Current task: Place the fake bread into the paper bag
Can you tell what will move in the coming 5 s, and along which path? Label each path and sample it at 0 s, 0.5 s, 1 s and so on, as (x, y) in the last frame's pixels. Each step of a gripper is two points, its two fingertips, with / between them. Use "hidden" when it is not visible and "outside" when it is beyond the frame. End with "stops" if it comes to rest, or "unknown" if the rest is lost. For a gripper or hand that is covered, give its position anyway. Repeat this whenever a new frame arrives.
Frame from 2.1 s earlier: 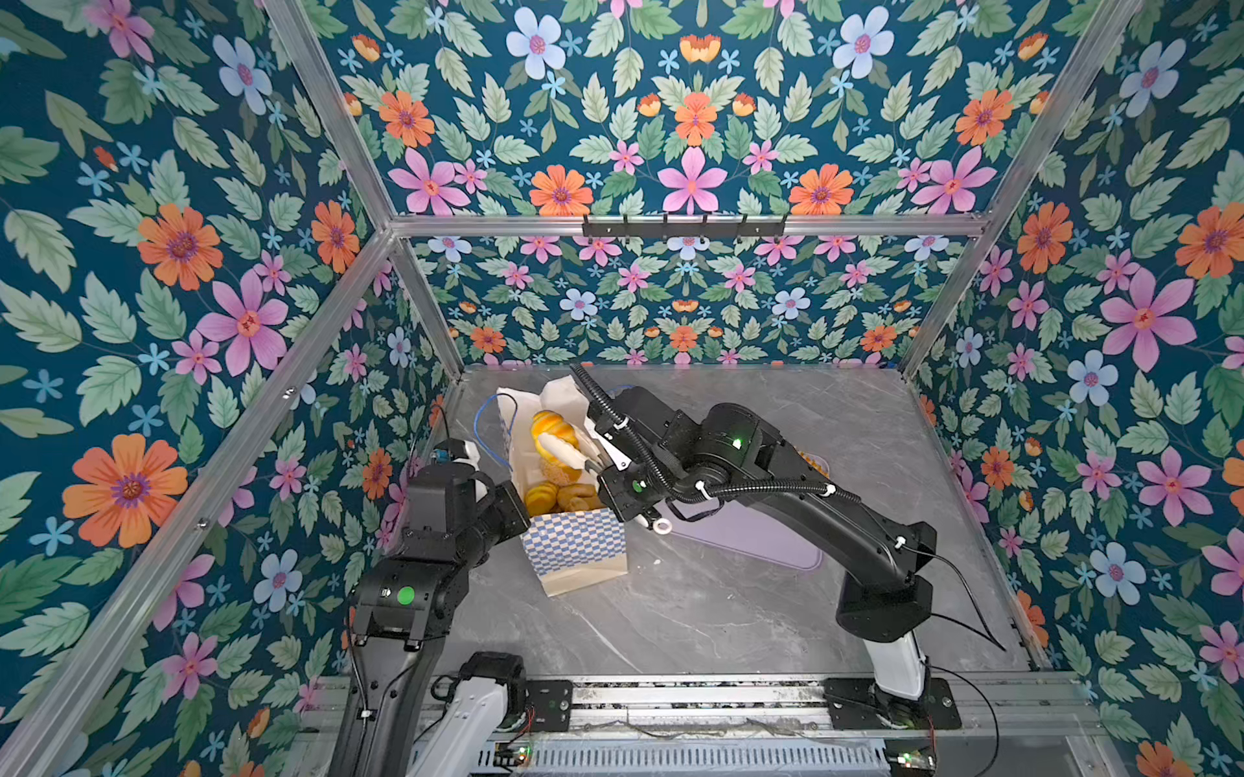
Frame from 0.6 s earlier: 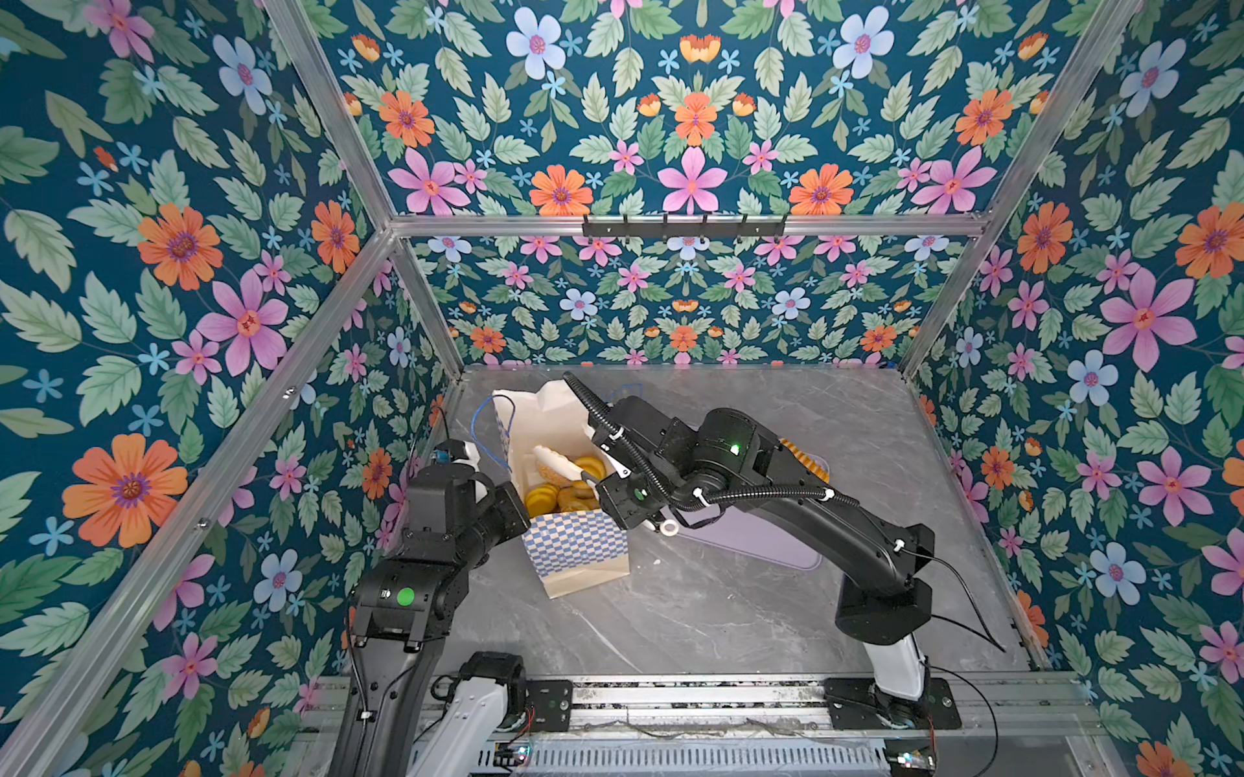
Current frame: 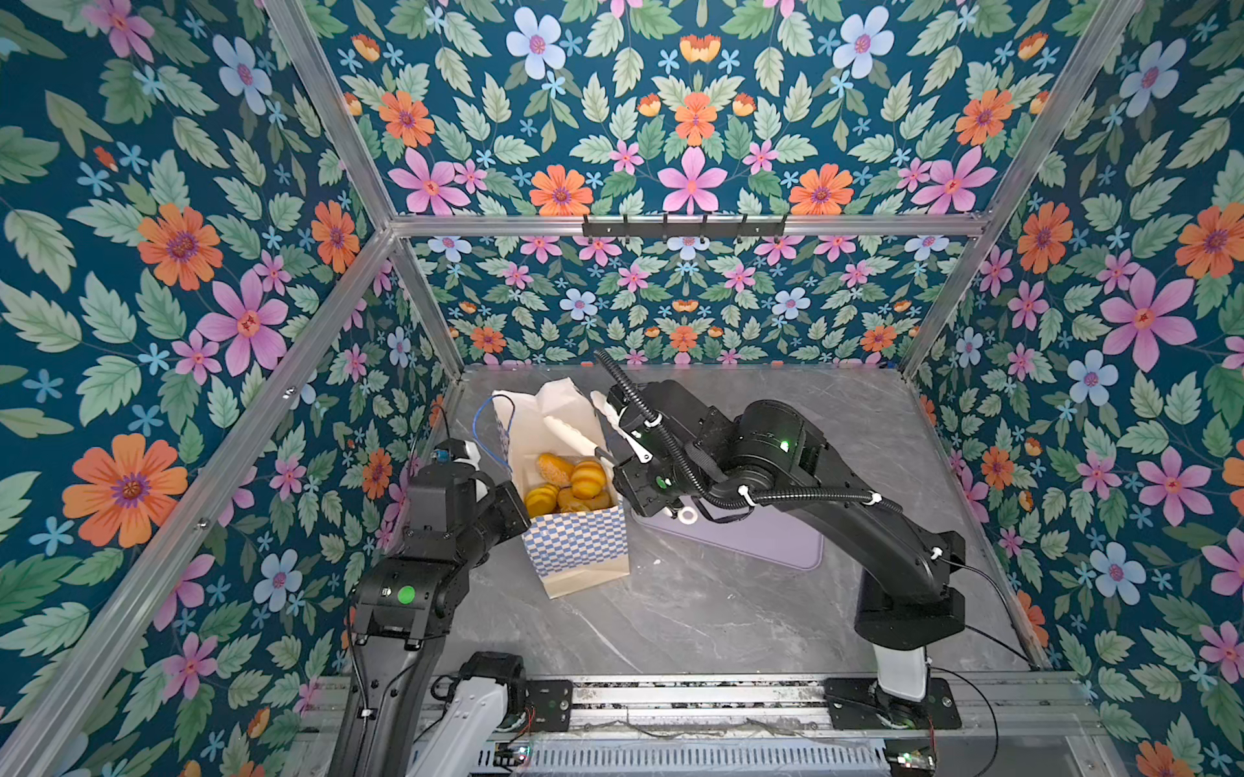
white-tipped tongs: (618, 462) (674, 449) (738, 454) (792, 476) (801, 480) (801, 476) (801, 474) stops
robot's right gripper: (618, 483)/(644, 466) (674, 466)/(701, 450) (747, 472)/(774, 463) (787, 498)/(815, 494) (798, 501)/(824, 499) (797, 496)/(824, 492) (799, 492)/(825, 487) (794, 488)/(819, 483) (793, 487)/(815, 483) (797, 482)/(812, 480) (790, 483)/(803, 483)

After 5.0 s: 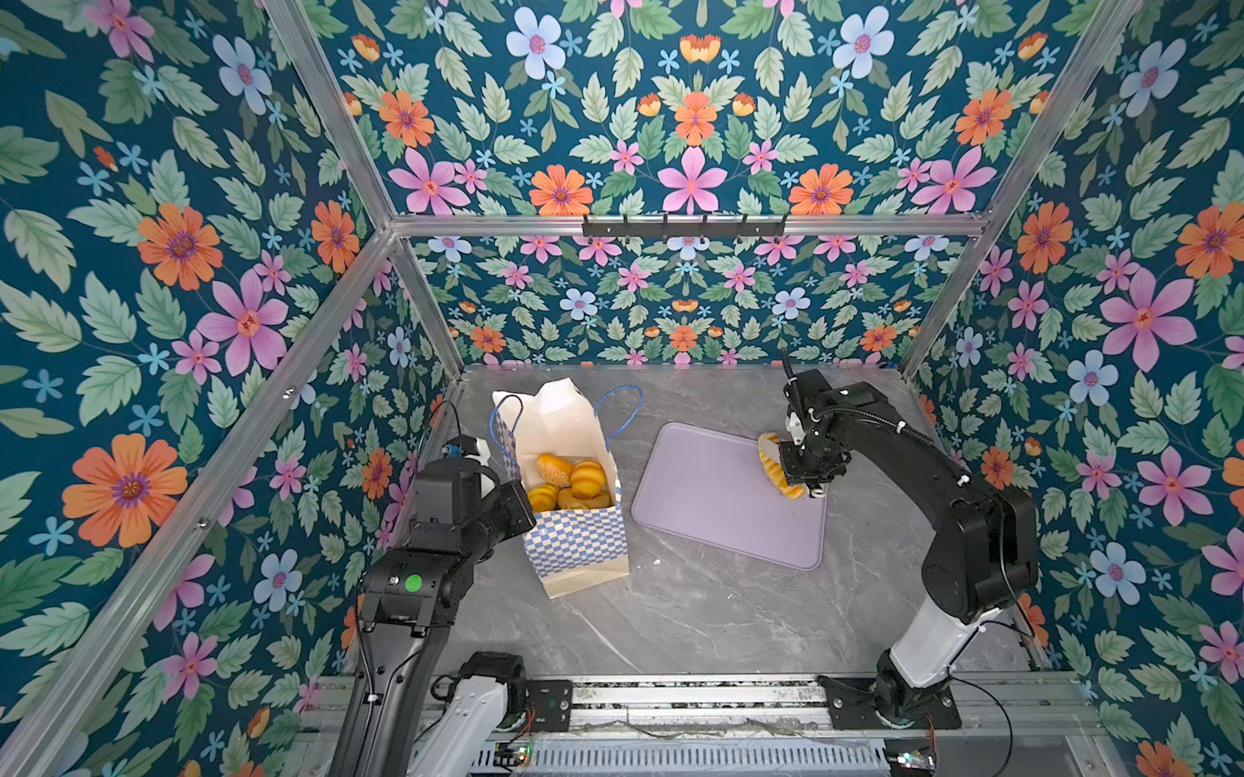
long ridged bread: (783, 466) (780, 461) (781, 448) (787, 427) (779, 414) (761, 403) (726, 397) (692, 393) (647, 396) (596, 407) (559, 428)
white-tipped tongs: (795, 466) (797, 466) (804, 459) (814, 448) (814, 439) (807, 434) (781, 428) (751, 424) (706, 424) (653, 431) (609, 446)
robot's right gripper: (790, 483)/(803, 483) (791, 484)/(804, 485) (796, 476)/(809, 478) (804, 462)/(817, 463) (802, 453)/(814, 456) (791, 445)/(801, 449) (765, 441)/(774, 444) (734, 440)/(744, 442) (695, 443)/(706, 443) (641, 451)/(653, 449) (596, 465)/(609, 461)

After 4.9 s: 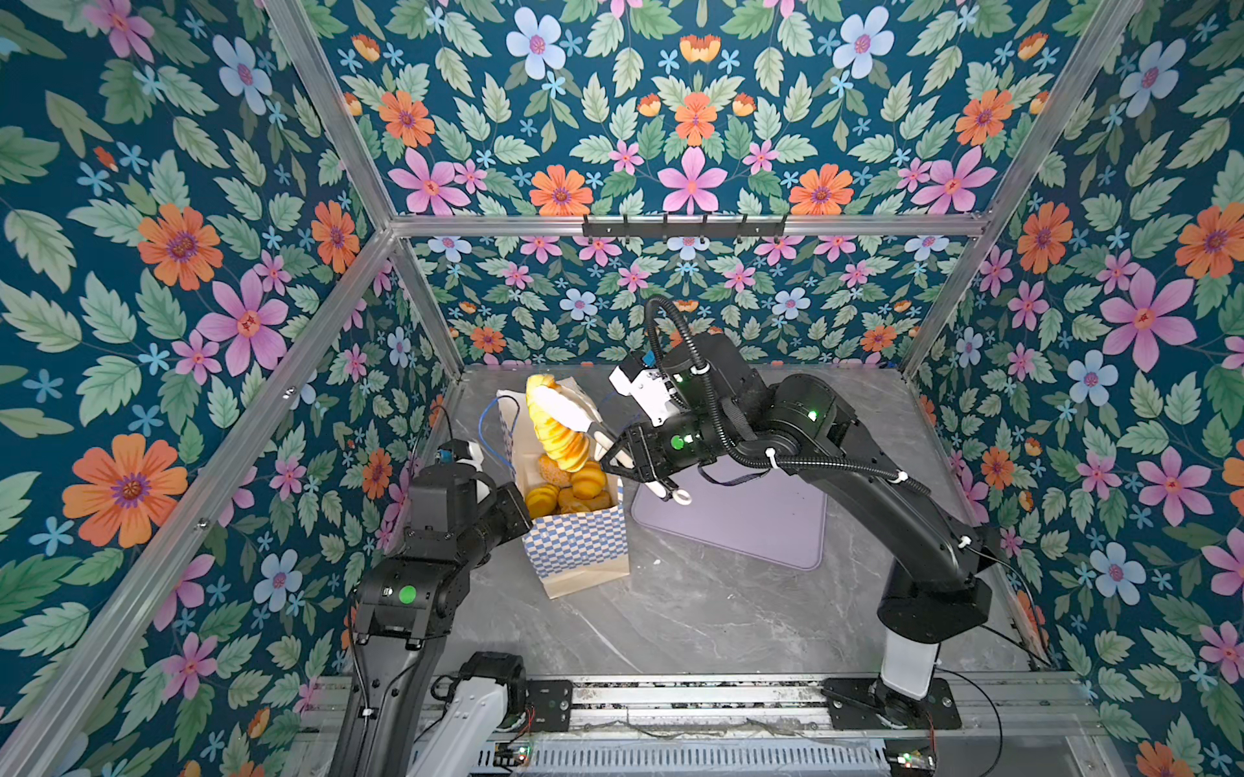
long ridged bread: (558, 423) (561, 444) (564, 458) (564, 468) (554, 490) (549, 496) stops
white-tipped tongs: (610, 443) (602, 459) (597, 470) (598, 469) (606, 460) (627, 447) (657, 434) (737, 423) (856, 423) (885, 440) (874, 461)
robot's left gripper: (521, 495)/(522, 494) (521, 496)/(522, 496) (521, 497)/(522, 497) (521, 497)/(522, 497) (520, 496)/(521, 496) (499, 499)/(531, 484) (456, 479)/(516, 455) (424, 436)/(492, 413) (430, 367)/(497, 348) (419, 351)/(486, 335) (396, 410)/(448, 382)
robot's right gripper: (603, 464)/(615, 459) (595, 479)/(609, 474) (597, 490)/(611, 485) (596, 489)/(615, 481) (592, 486)/(618, 476) (604, 474)/(629, 464) (642, 459)/(666, 448) (726, 438)/(750, 430) (842, 436)/(867, 443) (863, 449)/(886, 459) (862, 468)/(885, 476)

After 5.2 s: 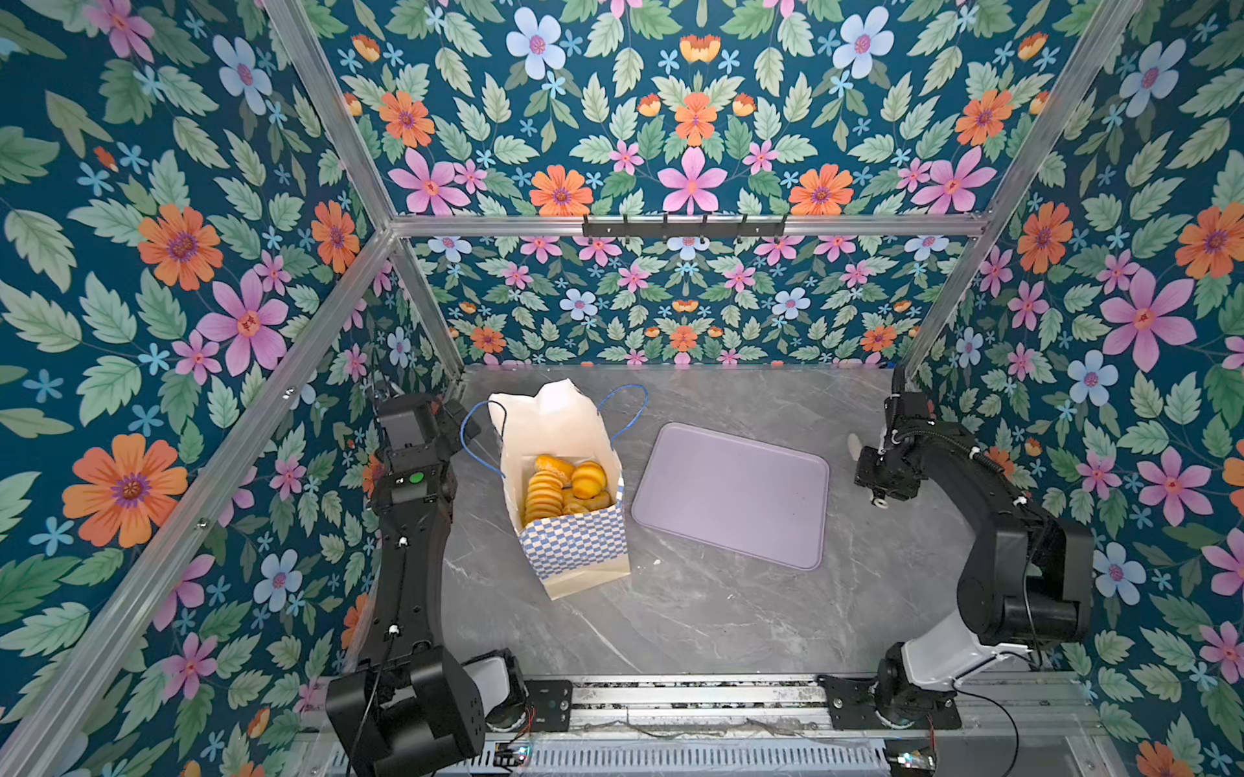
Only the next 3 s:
white-tipped tongs: (871, 468) (867, 491) (868, 499) stops
robot's left gripper: (399, 442)/(447, 411) (403, 499)/(447, 465) (405, 515)/(448, 480) (411, 520)/(454, 486) (433, 519)/(477, 489) (445, 503)/(491, 479) (446, 500)/(493, 477)
robot's right gripper: (858, 482)/(881, 490) (850, 511)/(880, 521) (849, 511)/(889, 525) (865, 482)/(907, 501) (872, 471)/(918, 492) (854, 483)/(900, 498) (833, 477)/(879, 485)

